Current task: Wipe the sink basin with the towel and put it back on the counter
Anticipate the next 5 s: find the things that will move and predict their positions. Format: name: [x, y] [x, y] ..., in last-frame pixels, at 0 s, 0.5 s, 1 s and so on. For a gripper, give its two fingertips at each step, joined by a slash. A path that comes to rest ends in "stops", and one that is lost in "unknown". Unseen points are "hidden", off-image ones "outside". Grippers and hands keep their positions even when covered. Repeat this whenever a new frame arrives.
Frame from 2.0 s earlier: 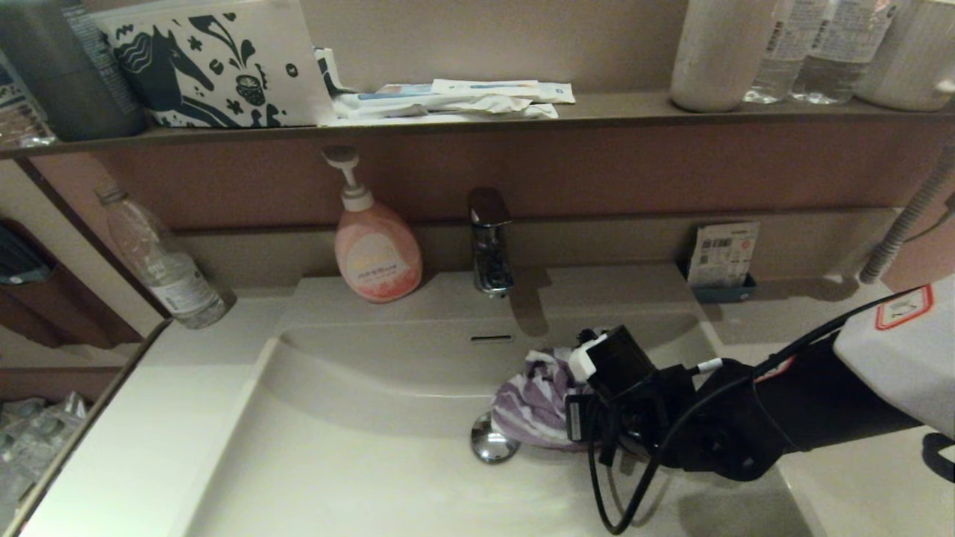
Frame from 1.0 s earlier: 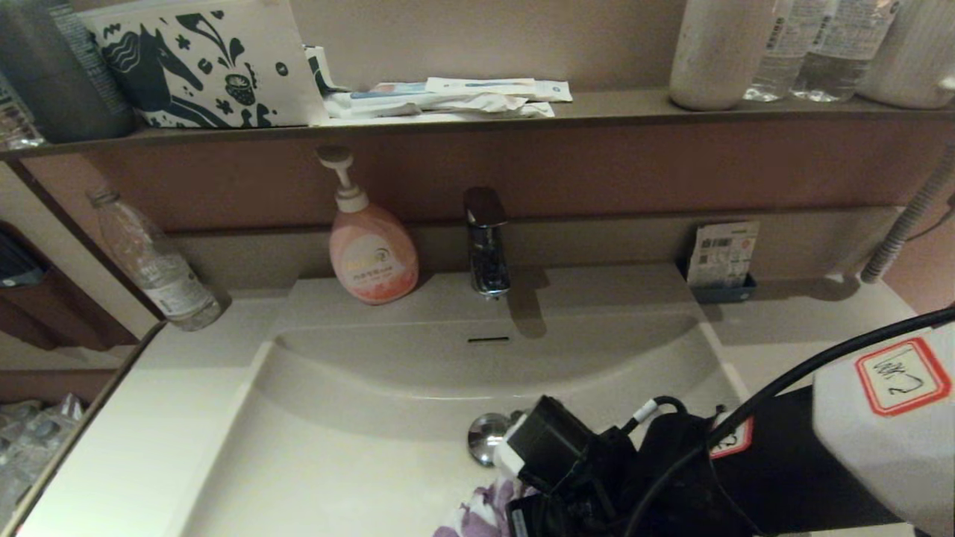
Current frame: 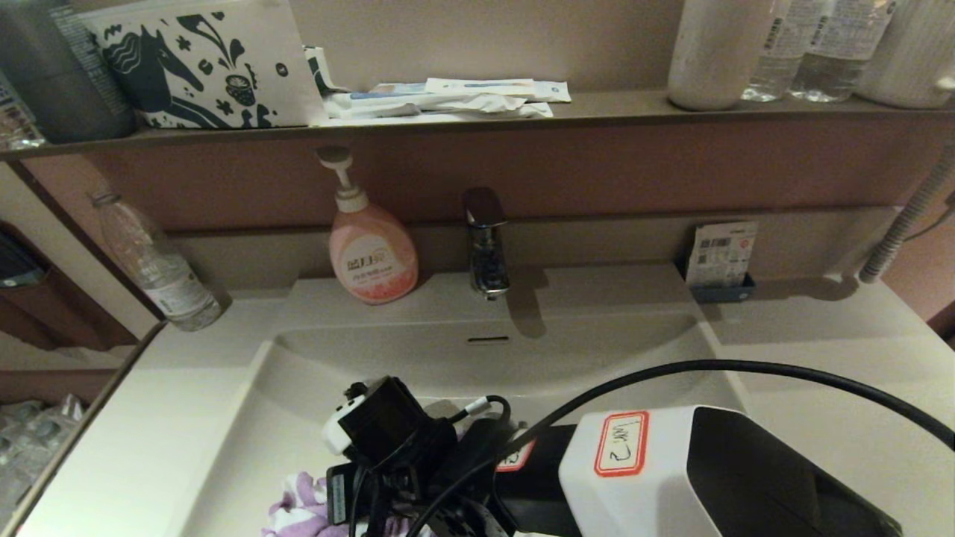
purple and white striped towel: [336, 524] [366, 484] [397, 445] [437, 421] [521, 409] [606, 467] [675, 515] [721, 517] [750, 518] [769, 508] [771, 473]
robot's right gripper: [336, 488]/[345, 485] [383, 422]/[390, 420] [435, 398]/[442, 397] [502, 402]/[509, 401] [578, 414]/[586, 414] [652, 462]/[661, 462] [753, 518]/[765, 518] outside outside [832, 484]/[846, 486] [808, 403]/[821, 406]

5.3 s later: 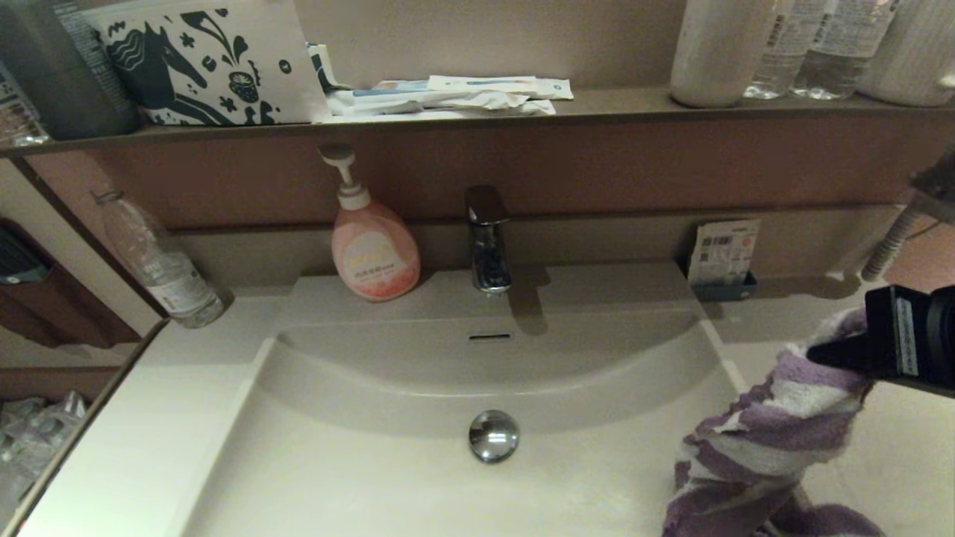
purple and white striped towel: [771, 455] [798, 379] [841, 337] [870, 309] [884, 310] [872, 352] [865, 379] [873, 388] [873, 389] [873, 386] [868, 380]
robot's right gripper: [795, 353]/[807, 357] [849, 201]/[860, 207] outside outside outside outside outside [932, 339]/[947, 341] [886, 341]/[941, 351] [921, 329]/outside [932, 306]/outside

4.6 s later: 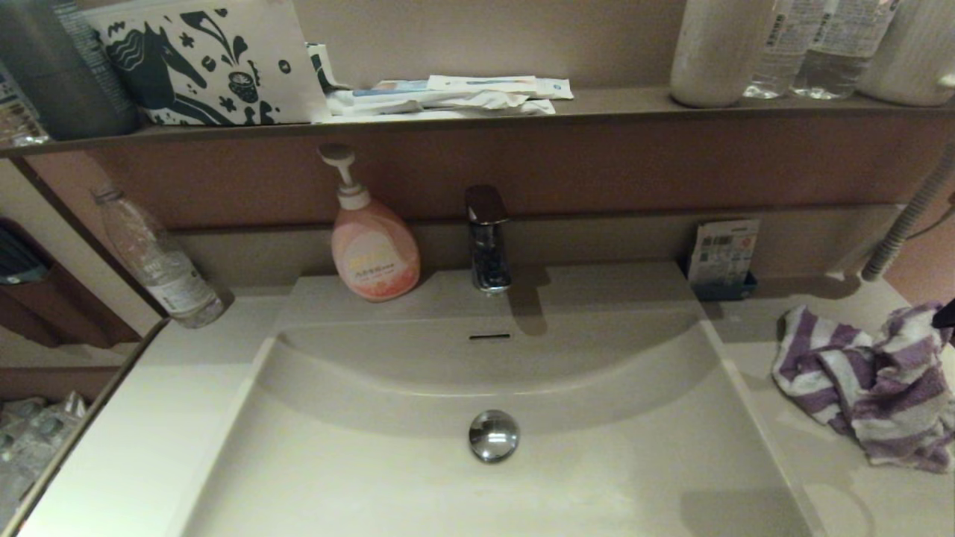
robot's right gripper: [925, 325]/outside [938, 308]/outside outside outside outside outside outside outside outside stops

